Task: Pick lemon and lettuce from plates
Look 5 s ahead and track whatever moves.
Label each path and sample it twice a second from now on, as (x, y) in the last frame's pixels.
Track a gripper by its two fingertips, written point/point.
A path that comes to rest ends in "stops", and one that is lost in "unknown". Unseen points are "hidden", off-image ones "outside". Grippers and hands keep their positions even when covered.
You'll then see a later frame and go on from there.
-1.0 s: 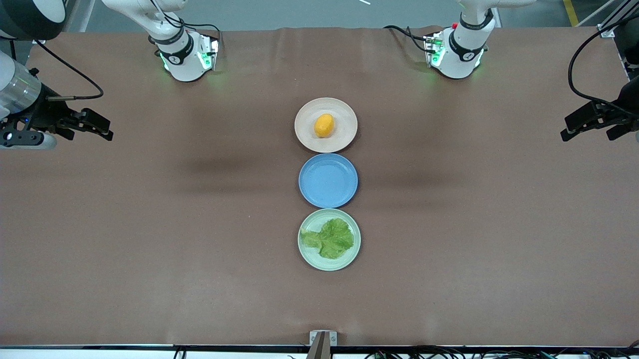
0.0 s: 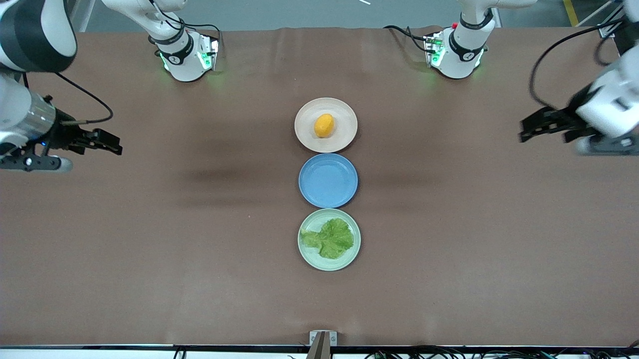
yellow lemon: (324, 126) (324, 126) (324, 126) (324, 126) (324, 126) (324, 126) (318, 129) (260, 157) (177, 190) (162, 203) (162, 207)
green lettuce leaf: (329, 238) (329, 238) (329, 238) (329, 238) (329, 238) (329, 238) (329, 238) (329, 243) (329, 245) (329, 246) (356, 231)
robot's left gripper: (526, 138)/(566, 138) (410, 179)/(444, 173) (358, 220)/(379, 202) (332, 239)/(337, 214) (328, 244)/(330, 220) (327, 244)/(329, 221) (325, 240)/(326, 221) (323, 235)/(324, 226) (323, 232)/(323, 231) (320, 234)/(320, 233) (348, 215)/(348, 214)
robot's right gripper: (85, 150)/(119, 150) (170, 131)/(201, 139) (279, 113)/(305, 124) (308, 124)/(330, 134) (313, 123)/(335, 133) (315, 120)/(335, 129) (311, 125)/(327, 133) (256, 149)/(275, 155) (168, 188)/(188, 190) (147, 204)/(165, 203) (152, 206)/(171, 206)

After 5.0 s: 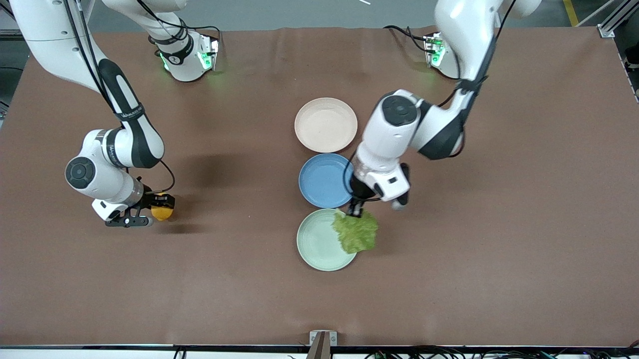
green lettuce leaf: (356, 231) (417, 202) (439, 188) (449, 184) stops
robot's left gripper: (348, 215)/(348, 214) (415, 187)/(415, 186) (441, 175)/(441, 174) (452, 171)/(454, 170) (449, 185)/(461, 171) (475, 183)/(498, 168) (539, 151)/(572, 150) (556, 122)/(596, 123) (550, 118)/(590, 120) (545, 130)/(585, 132) (554, 127)/(596, 128)
robot's right gripper: (152, 206)/(171, 206) (136, 204)/(163, 203) (78, 174)/(113, 172) (67, 174)/(103, 172) (60, 158)/(98, 157) (57, 138)/(95, 137) (55, 118)/(94, 116) (59, 120)/(98, 118) (60, 122)/(99, 120) (59, 125)/(97, 124) (62, 129)/(99, 127)

